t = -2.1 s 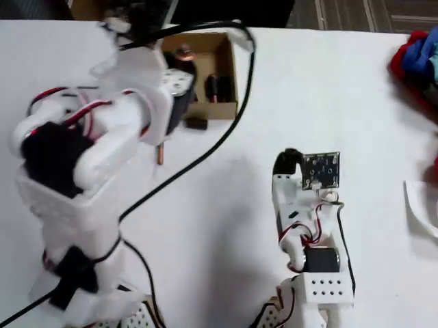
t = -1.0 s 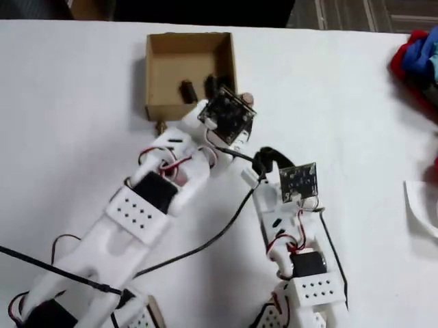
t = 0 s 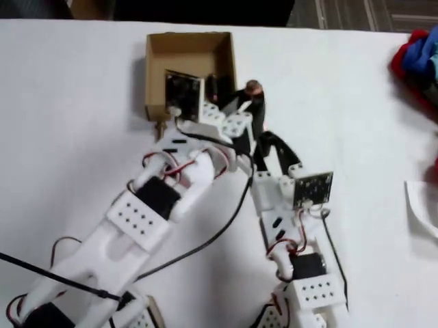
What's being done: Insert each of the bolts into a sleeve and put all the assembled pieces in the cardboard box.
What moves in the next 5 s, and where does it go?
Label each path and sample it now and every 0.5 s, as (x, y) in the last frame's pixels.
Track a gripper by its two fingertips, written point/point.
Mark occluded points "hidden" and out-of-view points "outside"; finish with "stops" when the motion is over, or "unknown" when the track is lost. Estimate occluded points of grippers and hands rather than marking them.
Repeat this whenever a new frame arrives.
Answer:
copper bolt: (258, 107) (261, 100) (264, 94) (264, 98) (265, 101) (272, 109) (268, 103) (267, 105) (269, 115) (264, 125) (261, 110)
black sleeve: (267, 141) (268, 138) (270, 134) (269, 134) (268, 137) (271, 138) (269, 138) (269, 138) (269, 138) (266, 133) (262, 118)
left gripper: (248, 90)/(261, 94) (250, 84)/(263, 87) (252, 77)/(266, 80) (255, 80)/(268, 84) (257, 84)/(270, 88) (267, 94)/(280, 99) (262, 87)/(275, 92) (261, 88)/(274, 93) (263, 102)/(275, 107) (247, 118)/(262, 124) (188, 108)/(218, 111)
right gripper: (261, 137)/(274, 134) (262, 133)/(275, 129) (264, 128)/(276, 124) (263, 128)/(276, 124) (262, 131)/(275, 127) (264, 133)/(277, 130) (263, 132)/(276, 129) (262, 132)/(275, 128) (263, 132)/(276, 129) (261, 129)/(274, 126) (256, 113)/(269, 110)

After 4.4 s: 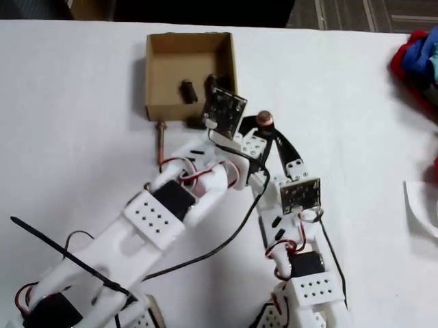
copper bolt: (265, 128) (262, 113) (259, 98) hidden hidden (200, 76) (199, 80) hidden hidden hidden (201, 83)
black sleeve: (267, 137) (263, 121) (260, 105) hidden hidden hidden hidden hidden hidden hidden hidden
left gripper: (259, 120)/(270, 126) (200, 110)/(227, 113) (141, 100)/(184, 100) (109, 110)/(156, 107) (98, 130)/(142, 124) (100, 135)/(143, 127) stops
right gripper: (261, 133)/(274, 129) (257, 116)/(270, 113) (252, 100)/(266, 97) (232, 84)/(245, 81) (205, 74)/(216, 71) (195, 80)/(206, 77) (194, 83)/(206, 80) (194, 85)/(208, 81) (196, 97)/(207, 90) (197, 110)/(205, 99) (197, 120)/(203, 107)

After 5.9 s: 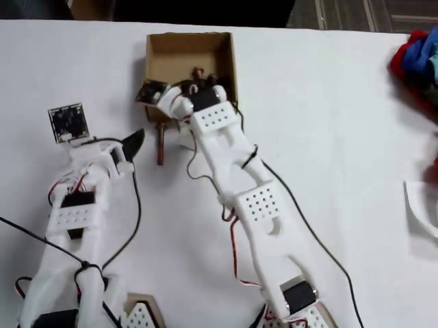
right gripper: (192, 132)/(197, 119) (190, 131)/(196, 118) (191, 133)/(196, 119) (194, 133)/(196, 119) (190, 123)/(204, 116) (187, 122)/(204, 117) (187, 122)/(203, 115) (193, 131)/(207, 123) (197, 113)/(210, 102) (195, 120)/(211, 112) (194, 124)/(210, 116)

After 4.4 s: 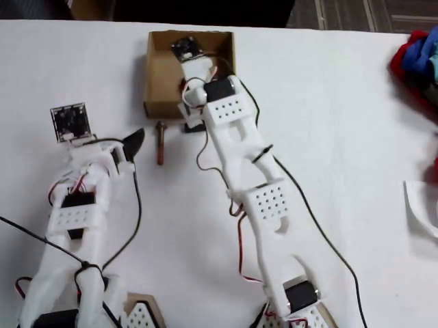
black sleeve: (194, 127) (194, 127) (194, 127) (199, 149) (200, 155) (200, 155) hidden hidden hidden hidden hidden
left gripper: (101, 136)/(144, 128) (101, 136)/(144, 128) (101, 136)/(144, 128) (101, 136)/(144, 128) (101, 136)/(144, 128) (90, 135)/(127, 126) (77, 135)/(107, 125) (77, 135)/(107, 125) (77, 135)/(107, 125) (77, 135)/(107, 125) (91, 137)/(119, 131)
right gripper: (195, 119)/(211, 111) (194, 123)/(210, 116) (194, 126)/(210, 120) (195, 142)/(211, 134) (202, 132)/(212, 119) (196, 150)/(201, 133) (195, 158)/(198, 142) (195, 160)/(197, 144) (196, 161)/(198, 147) (199, 157)/(201, 145) (208, 132)/(215, 125)

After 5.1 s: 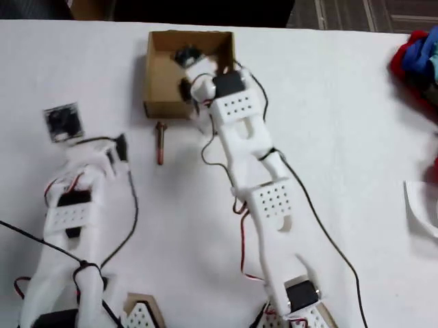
copper bolt: (161, 142) (161, 142) (161, 142) (161, 142) (158, 140) (152, 137) (160, 87) (146, 77) (161, 89) (155, 90) (153, 97)
black sleeve: hidden hidden (296, 86) (298, 78) (299, 73) (299, 71) (287, 92) (261, 112) (252, 108) stops
left gripper: (95, 138)/(123, 133) (142, 138)/(166, 139) (153, 132)/(177, 135) (153, 132)/(176, 136) (152, 130)/(169, 133) (149, 126)/(158, 128) (155, 72)/(166, 73) (138, 62)/(151, 64) (154, 75)/(167, 78) (147, 75)/(160, 78) (141, 80)/(156, 83)
right gripper: (210, 125)/(219, 118) (257, 100)/(269, 98) (289, 89)/(303, 87) (291, 82)/(305, 81) (292, 79)/(306, 77) (292, 77)/(306, 75) (279, 96)/(294, 94) (253, 115)/(268, 112) (244, 110)/(260, 107) (245, 112)/(261, 109) (246, 106)/(262, 103)

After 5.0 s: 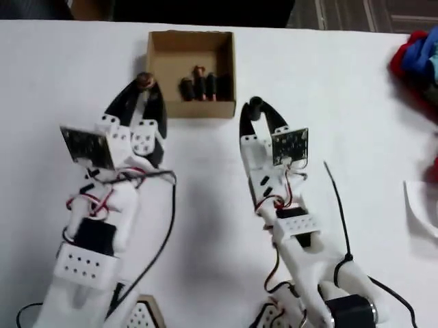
copper bolt: (150, 98) (190, 89) (211, 87) (216, 91) (221, 95) (225, 84) (225, 81) (224, 87) (222, 93) (224, 104) (232, 117)
black sleeve: (255, 109) (241, 118) (234, 122) (233, 121) (232, 119) (227, 124) (226, 126) (225, 126) (224, 126) (227, 125) (233, 122)
left gripper: (138, 81)/(153, 83) (177, 74)/(192, 77) (198, 72)/(213, 76) (204, 75)/(218, 79) (210, 78)/(223, 81) (215, 68)/(229, 71) (216, 64)/(229, 68) (216, 71)/(229, 74) (214, 79)/(227, 82) (215, 93)/(227, 98) (210, 103)/(227, 116)
right gripper: (247, 105)/(263, 102) (233, 114)/(248, 112) (226, 118)/(240, 115) (225, 117)/(239, 114) (225, 116)/(238, 112) (219, 121)/(233, 117) (219, 123)/(233, 119) (219, 123)/(232, 119) (217, 124)/(231, 120) (220, 122)/(234, 118) (227, 117)/(241, 113)

